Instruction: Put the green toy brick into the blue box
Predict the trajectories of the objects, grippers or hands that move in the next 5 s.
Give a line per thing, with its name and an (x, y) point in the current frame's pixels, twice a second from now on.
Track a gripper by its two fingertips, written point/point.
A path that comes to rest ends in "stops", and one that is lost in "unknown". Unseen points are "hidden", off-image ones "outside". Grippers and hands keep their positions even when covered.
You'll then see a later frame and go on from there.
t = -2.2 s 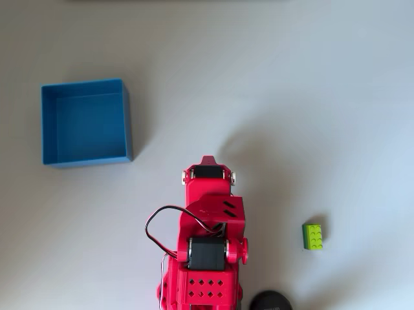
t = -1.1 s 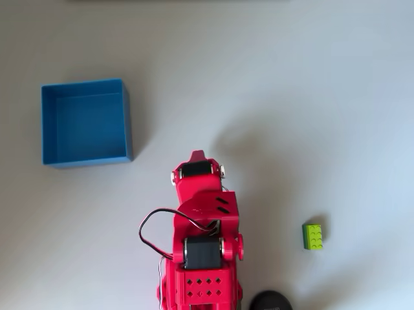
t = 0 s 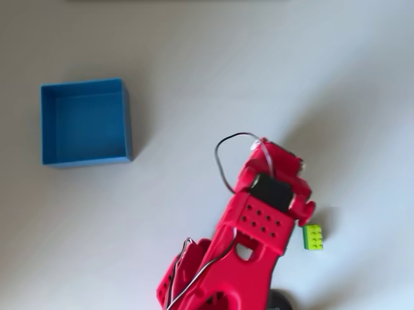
green toy brick: (312, 236) (312, 236) hidden hidden (312, 236) (312, 236) (311, 235) (304, 236) hidden hidden hidden
red robot gripper: (270, 173)/(266, 179) (291, 184)/(281, 192) (307, 194)/(288, 209) (320, 207)/(295, 222) (328, 227)/(301, 238) (325, 235)/(304, 243) (320, 234)/(303, 241) (313, 234)/(295, 241) (304, 196)/(290, 207) (242, 160)/(235, 173) (165, 127)/(168, 142)

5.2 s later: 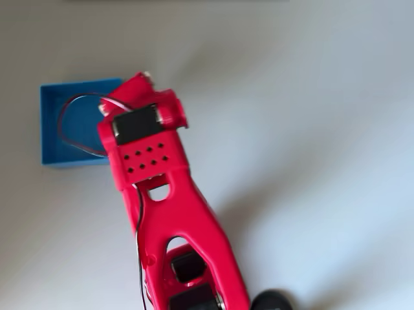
red robot gripper: (135, 114)/(141, 130) (89, 124)/(99, 139) (80, 120)/(91, 134) (84, 110)/(94, 123) (70, 92)/(93, 121) (103, 92)/(118, 118) (136, 92)/(144, 116) (184, 114)/(186, 130) (203, 145)/(203, 153) (201, 155)/(202, 161) (199, 154)/(199, 160)

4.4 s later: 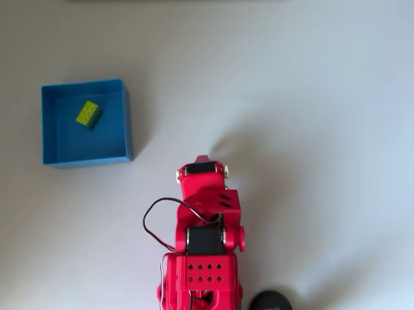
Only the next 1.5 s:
red robot gripper: (202, 156)/(202, 161) (199, 154)/(200, 160) (196, 153)/(197, 159) (194, 152)/(195, 158)

